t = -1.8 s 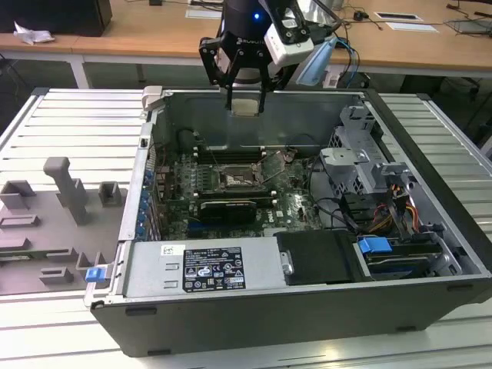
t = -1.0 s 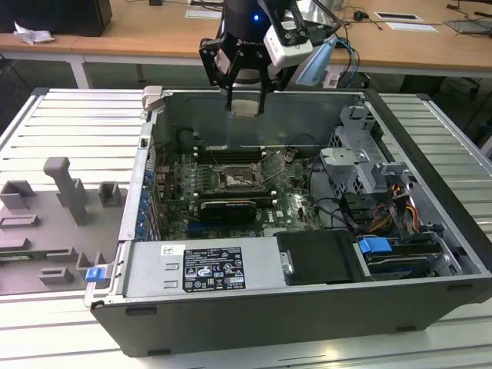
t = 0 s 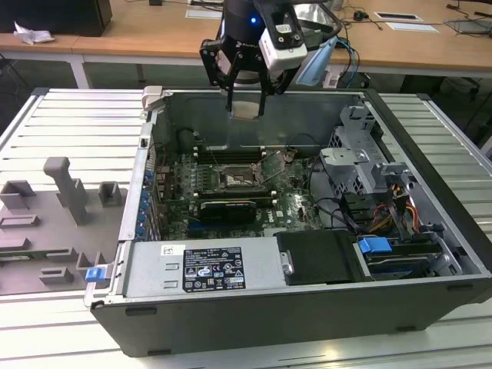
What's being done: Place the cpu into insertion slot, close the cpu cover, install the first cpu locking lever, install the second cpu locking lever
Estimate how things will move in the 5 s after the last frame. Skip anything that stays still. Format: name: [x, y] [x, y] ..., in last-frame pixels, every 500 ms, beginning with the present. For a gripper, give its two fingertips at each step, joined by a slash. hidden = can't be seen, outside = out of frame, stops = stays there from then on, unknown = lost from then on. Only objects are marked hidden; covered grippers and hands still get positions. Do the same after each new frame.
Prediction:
gripper: [252, 116]/[225, 114] [253, 118]/[226, 114] [253, 118]/[227, 114] [253, 119]/[227, 114] [254, 120]/[228, 114] [254, 122]/[229, 115] [255, 123]/[230, 115] [255, 124]/[231, 115] stops

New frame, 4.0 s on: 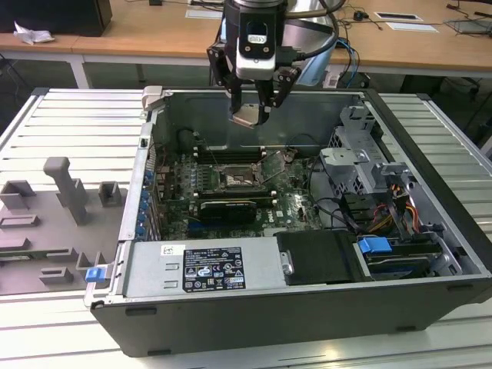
silver cpu chip: [247, 117] [247, 118] [247, 119] [247, 120] [247, 122] [247, 123] stops
gripper: [255, 126]/[231, 117] [255, 127]/[231, 118] [255, 128]/[231, 119] [254, 129]/[231, 120] [254, 130]/[231, 121] [254, 132]/[231, 122] [254, 133]/[231, 124] stops

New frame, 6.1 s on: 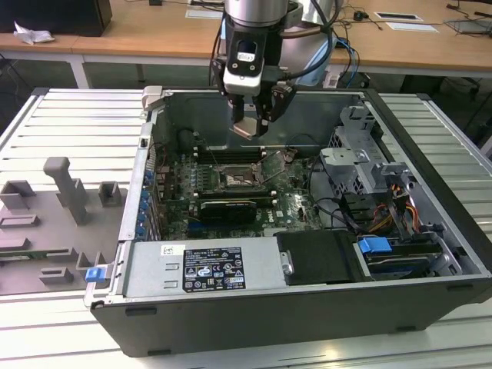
silver cpu chip: [247, 128] [247, 129] [248, 130] [248, 131] [248, 132] [248, 133] [248, 135] [248, 136] stops
gripper: [254, 138]/[234, 127] [254, 139]/[234, 127] [254, 140]/[234, 128] [254, 141]/[236, 129] [254, 143]/[237, 130] [254, 145]/[237, 131] [253, 146]/[238, 132] [253, 147]/[238, 133] stops

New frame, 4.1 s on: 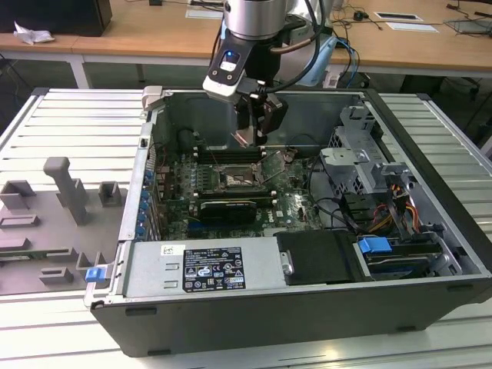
silver cpu chip: [248, 137] [249, 138] [249, 140] [249, 141] [249, 142] [249, 144] [249, 145] [249, 146] stops
gripper: [253, 148]/[239, 134] [253, 149]/[239, 135] [253, 150]/[239, 135] [252, 152]/[241, 137] [252, 154]/[242, 139] [251, 156]/[243, 140] [251, 158]/[243, 141] [250, 159]/[243, 142] [250, 159]/[244, 143] stops

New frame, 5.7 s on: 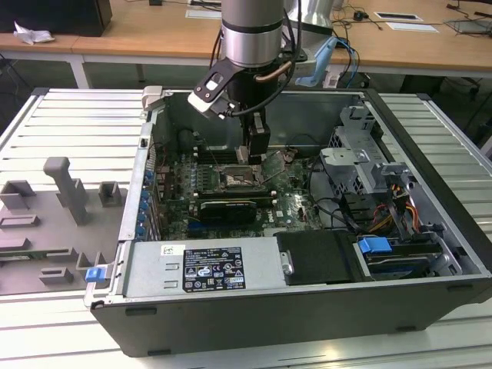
silver cpu chip: [250, 155] [249, 159] [248, 164] [244, 168] [241, 171] [240, 172] stops
gripper: [249, 167]/[244, 151] [249, 173]/[244, 157] [247, 178]/[243, 162] [242, 180]/[239, 164] [237, 183]/[234, 167] [236, 186]/[234, 170] [236, 188]/[234, 172] [236, 189]/[234, 173] [236, 189]/[234, 174] [236, 191]/[234, 172] [236, 190]/[234, 170]

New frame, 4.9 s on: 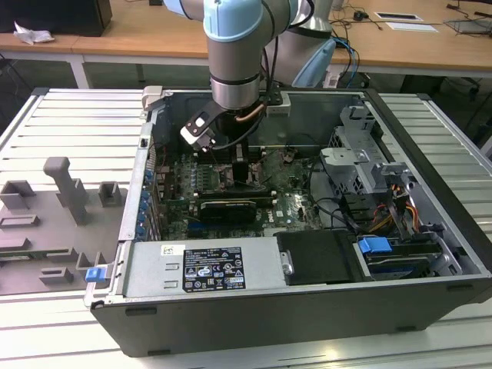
gripper: [236, 190]/[234, 170] [236, 189]/[234, 169] [236, 188]/[233, 168] [236, 186]/[234, 166] [236, 183]/[234, 172] [235, 178]/[235, 178] [235, 178]/[235, 178] [239, 177]/[239, 177] [239, 170]/[239, 170] stops

